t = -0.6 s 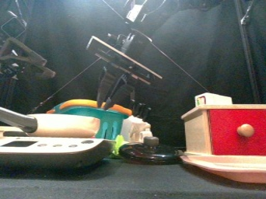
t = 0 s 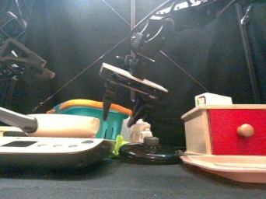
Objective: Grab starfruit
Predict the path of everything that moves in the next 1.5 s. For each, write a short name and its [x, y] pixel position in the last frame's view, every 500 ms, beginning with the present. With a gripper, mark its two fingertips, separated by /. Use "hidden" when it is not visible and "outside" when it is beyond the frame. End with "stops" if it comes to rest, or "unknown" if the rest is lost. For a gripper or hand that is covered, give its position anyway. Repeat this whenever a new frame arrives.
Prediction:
right gripper: [104, 120]/[128, 127] [103, 140]/[128, 145] [104, 149]/[131, 152] [108, 150]/[130, 152]

